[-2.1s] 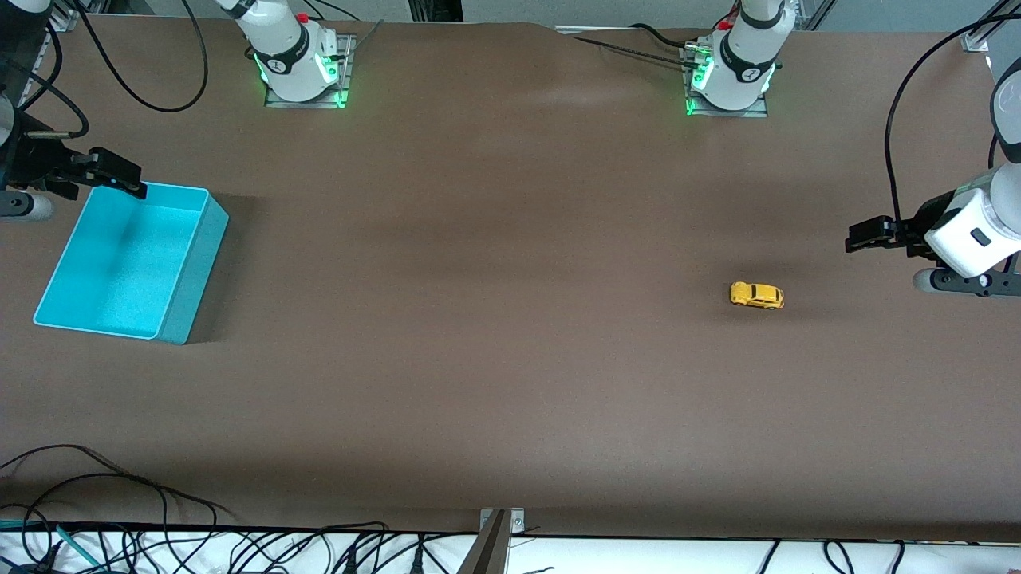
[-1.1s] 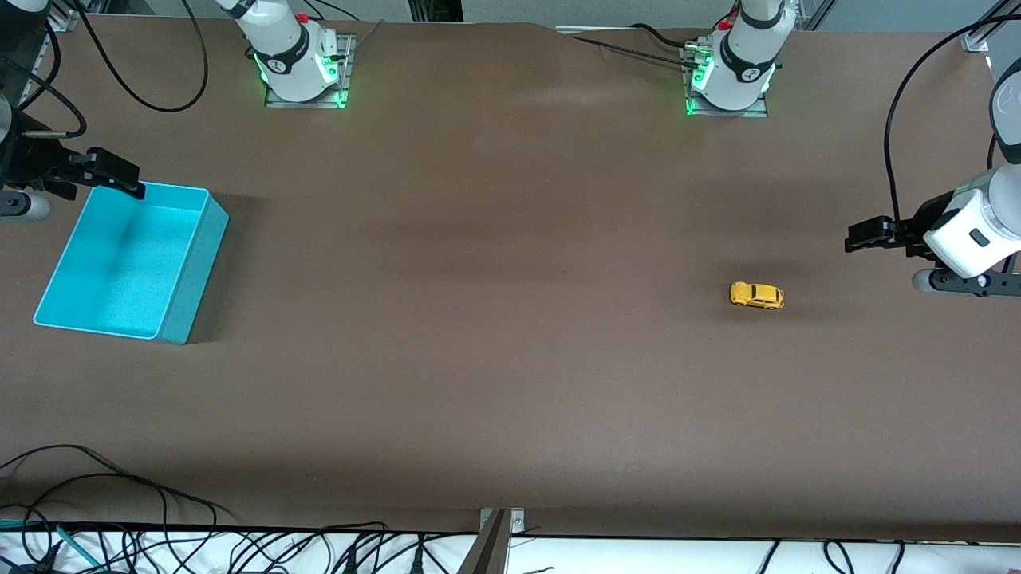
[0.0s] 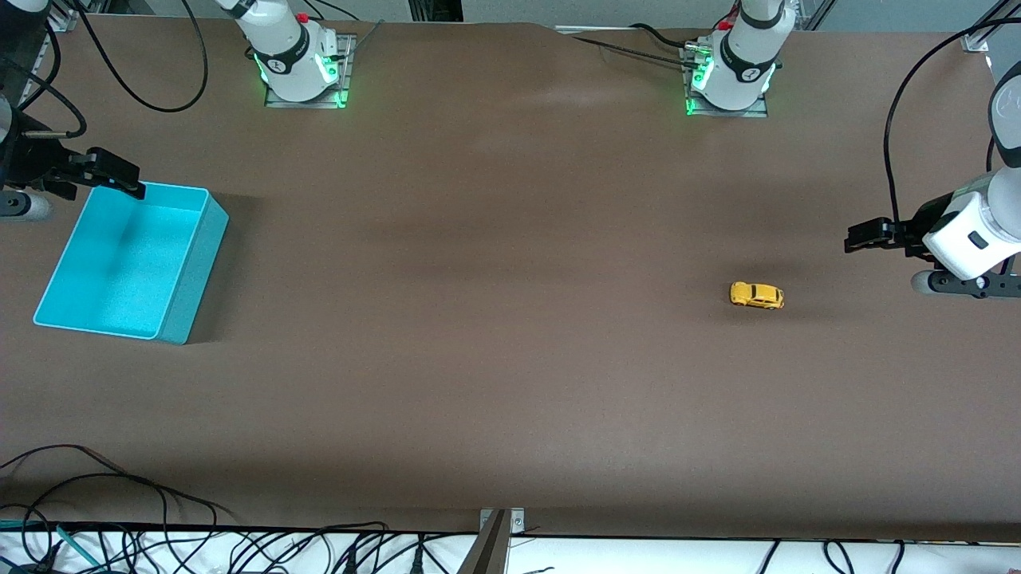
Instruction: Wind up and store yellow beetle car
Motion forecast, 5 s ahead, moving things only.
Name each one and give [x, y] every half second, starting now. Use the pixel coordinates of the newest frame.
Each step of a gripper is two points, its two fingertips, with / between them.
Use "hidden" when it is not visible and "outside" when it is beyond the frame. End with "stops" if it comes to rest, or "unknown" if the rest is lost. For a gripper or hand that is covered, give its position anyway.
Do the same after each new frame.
yellow toy beetle car: [756, 295] [756, 295] [756, 295] [756, 295] [756, 295] [756, 295] [756, 295] [756, 295] [749, 294] [721, 292] [704, 291]
robot's left gripper: [848, 246]/[904, 250] [847, 247]/[901, 251] [839, 252]/[892, 252] [837, 254]/[890, 251] [820, 283]/[860, 256] [798, 300]/[816, 260] [775, 311]/[781, 273] [763, 317]/[768, 277] [761, 308]/[764, 284] [747, 306]/[749, 288] [702, 297]/[704, 279]

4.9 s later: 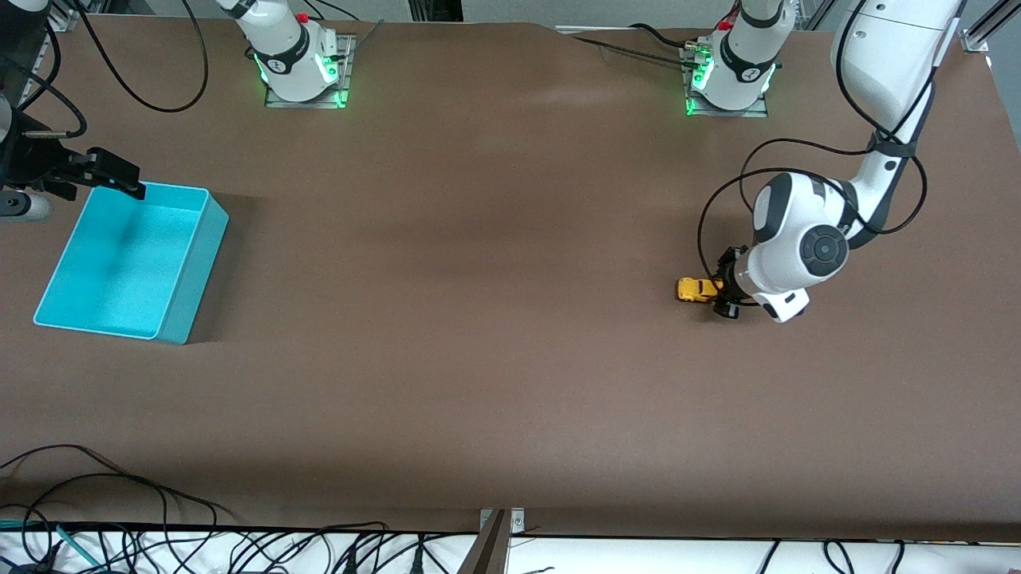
yellow toy beetle car: [702, 290] [708, 293] [714, 295] [747, 298] [768, 300] [780, 301] [773, 300] [701, 296] [498, 281] [333, 273] [250, 269]
robot's left gripper: [709, 300]/[711, 281] [699, 301]/[700, 282] [720, 304]/[720, 286] [754, 308]/[755, 289] [774, 309]/[775, 291] [789, 311]/[789, 292] [787, 314]/[787, 290] [783, 324]/[784, 285] [788, 334]/[790, 294] [804, 335]/[813, 295] [806, 333]/[831, 299]

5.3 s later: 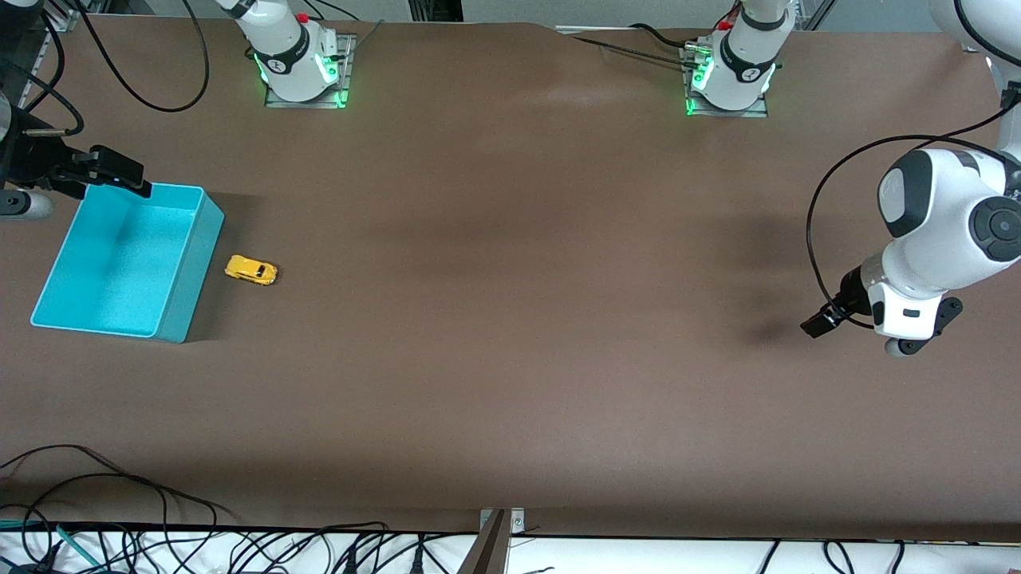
yellow toy beetle car: [250, 269] [250, 269] [250, 269] [250, 269] [250, 269] [250, 269] [250, 269] [251, 269] [251, 269] [252, 269] [234, 252]
robot's left gripper: [805, 327]/[838, 299] [809, 314]/[853, 298] [812, 299]/[863, 292] [814, 287]/[869, 289] stops
robot's right gripper: [85, 193]/[145, 191] [84, 193]/[144, 192] [101, 202]/[159, 199] [129, 210]/[184, 197] [160, 244]/[205, 215] [185, 280]/[212, 239] [219, 288]/[236, 248] [241, 281]/[255, 242] [246, 286]/[258, 248] [249, 284]/[256, 257] [240, 274]/[246, 255]

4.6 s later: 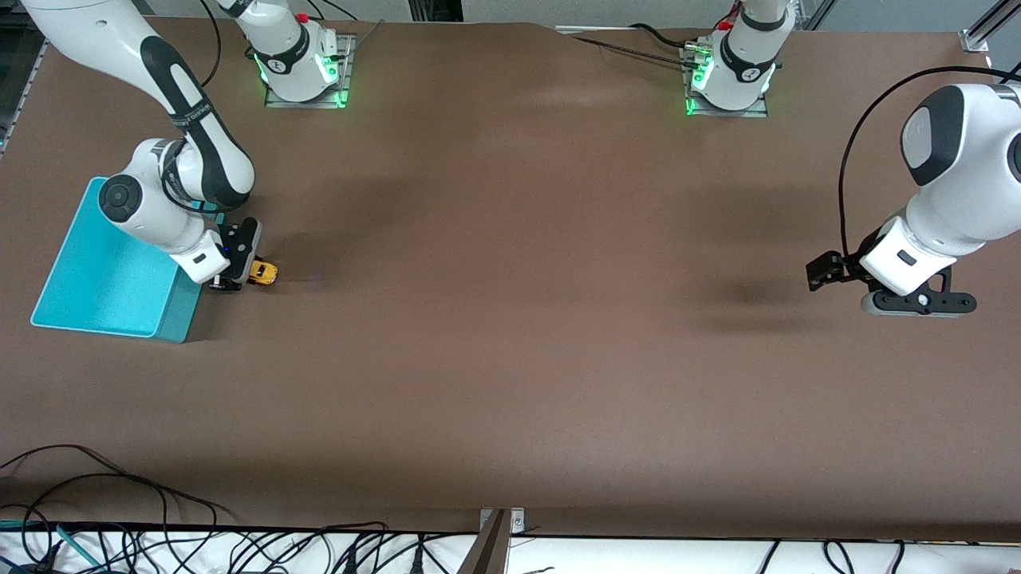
yellow toy beetle car: [252, 269] [232, 250] [211, 230] [175, 211] [137, 202] [137, 210] [149, 218] stops
robot's right gripper: [249, 283]/[256, 260] [238, 272]/[243, 253] [214, 246]/[219, 225] [167, 225]/[168, 204] [137, 209]/[135, 188] [136, 225]/[134, 205] [157, 230]/[153, 211] [153, 232]/[147, 198] [128, 238]/[127, 196] [128, 254]/[149, 212] [142, 225]/[191, 202]

